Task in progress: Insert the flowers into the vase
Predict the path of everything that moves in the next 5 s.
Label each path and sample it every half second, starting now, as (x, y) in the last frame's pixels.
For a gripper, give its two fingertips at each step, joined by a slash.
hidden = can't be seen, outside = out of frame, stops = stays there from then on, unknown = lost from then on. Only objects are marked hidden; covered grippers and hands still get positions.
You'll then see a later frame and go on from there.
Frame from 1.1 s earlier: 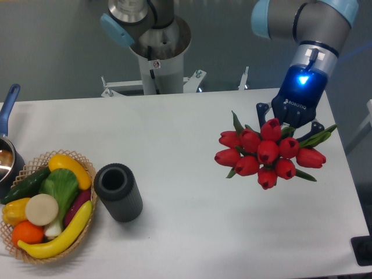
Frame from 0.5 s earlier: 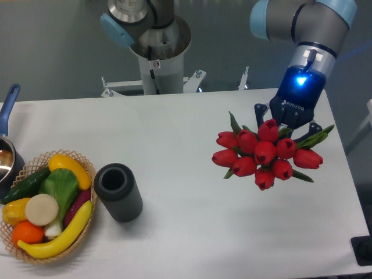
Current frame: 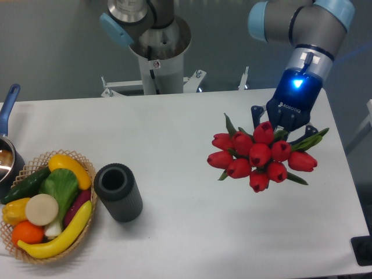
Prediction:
red tulip bouquet: (262, 154) (232, 157) (198, 152) (164, 133) (113, 123) (81, 118) (67, 121) (62, 129) (72, 144) (84, 152) (93, 155)
gripper: (269, 164)/(260, 159) (251, 174)/(241, 170) (209, 180)/(201, 174) (172, 164)/(165, 157) (130, 158)/(124, 150) (99, 154)/(94, 145) (78, 150)/(74, 141) (80, 160)/(76, 151) (86, 165)/(82, 156) (98, 179)/(94, 170) (107, 180)/(102, 172)

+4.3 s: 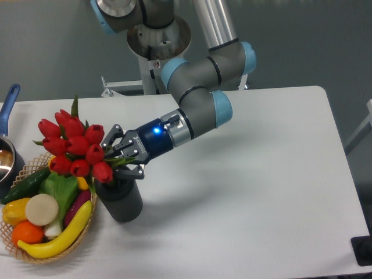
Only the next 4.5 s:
red tulip bouquet: (80, 151) (89, 154) (98, 156) (108, 159) (115, 162) stops
gripper: (94, 172)/(89, 163) (103, 180)/(99, 171) (107, 180)/(101, 170) (111, 184)/(100, 163) (118, 187)/(102, 156) (126, 188)/(110, 159) (146, 189)/(128, 162) (227, 174)/(198, 154) (294, 139)/(259, 128) (315, 113)/(281, 105)

